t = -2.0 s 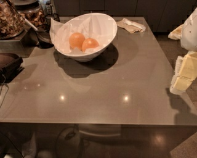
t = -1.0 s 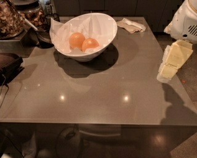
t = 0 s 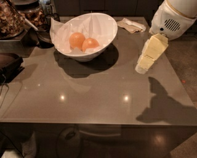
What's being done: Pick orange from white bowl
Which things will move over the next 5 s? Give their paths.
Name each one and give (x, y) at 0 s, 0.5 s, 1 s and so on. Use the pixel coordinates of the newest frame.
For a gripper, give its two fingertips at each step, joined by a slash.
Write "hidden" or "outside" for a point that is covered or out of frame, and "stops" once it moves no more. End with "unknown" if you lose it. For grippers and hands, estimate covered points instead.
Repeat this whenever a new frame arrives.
robot gripper: (140, 72)/(150, 32) (120, 59)/(139, 25) (107, 52)/(131, 22) (96, 43)/(123, 19) (81, 34)/(111, 18) (77, 33)/(107, 18) (73, 31)/(103, 18) (76, 35)/(104, 24) (79, 39)/(100, 32) (80, 41)/(100, 34) (80, 44)/(99, 36)

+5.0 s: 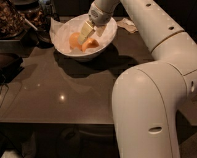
orange: (91, 46) (91, 46) (91, 46) (91, 46) (91, 46) (91, 46) (89, 44) (85, 37) (84, 34) (85, 33) (87, 33)
robot gripper: (80, 44)/(99, 36) (81, 45)/(98, 38) (82, 46)/(98, 39) (82, 51)/(99, 44) (83, 52)/(98, 45) (84, 51)/(97, 44) (82, 50)/(95, 44) (78, 43)/(91, 35) (78, 41)/(91, 32) (79, 41)/(92, 31) (80, 42)/(93, 31)

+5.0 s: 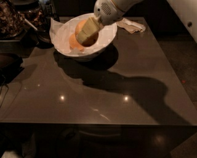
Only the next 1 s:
orange: (87, 33) (94, 41) (98, 51)
robot gripper: (80, 42)/(93, 31) (85, 50)/(98, 36) (88, 59)/(101, 44)

